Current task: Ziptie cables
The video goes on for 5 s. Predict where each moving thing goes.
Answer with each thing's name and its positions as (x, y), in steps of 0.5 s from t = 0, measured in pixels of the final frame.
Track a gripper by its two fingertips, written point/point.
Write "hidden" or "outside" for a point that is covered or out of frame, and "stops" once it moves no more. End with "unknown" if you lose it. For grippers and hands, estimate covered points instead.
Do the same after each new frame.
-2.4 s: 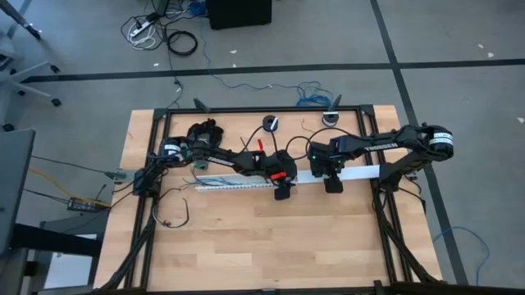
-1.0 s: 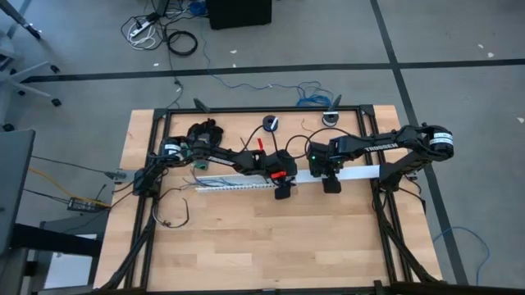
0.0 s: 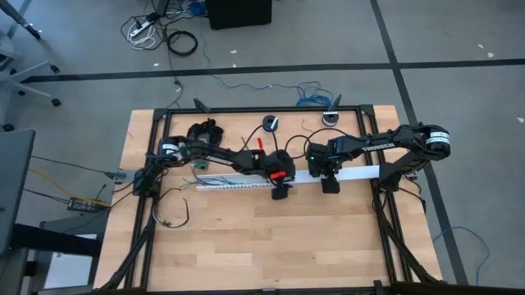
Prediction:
robot's left gripper: (292, 172)/(293, 186) (282, 177)/(281, 191) (273, 174)/(274, 188) (276, 173)/(277, 185) stops

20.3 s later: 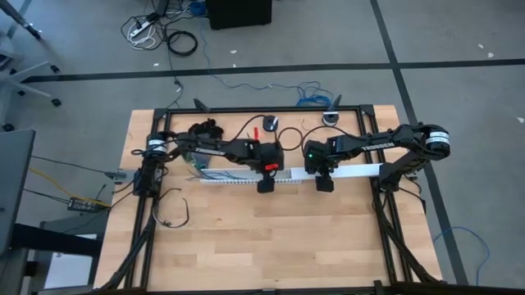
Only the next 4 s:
robot's left gripper: (275, 165)/(275, 181) (252, 166)/(254, 181) (252, 166)/(254, 180) (253, 168)/(255, 180) (256, 171)/(259, 183) (263, 172)/(265, 187) (280, 169)/(281, 184) (287, 168)/(288, 183) (288, 169)/(289, 182)

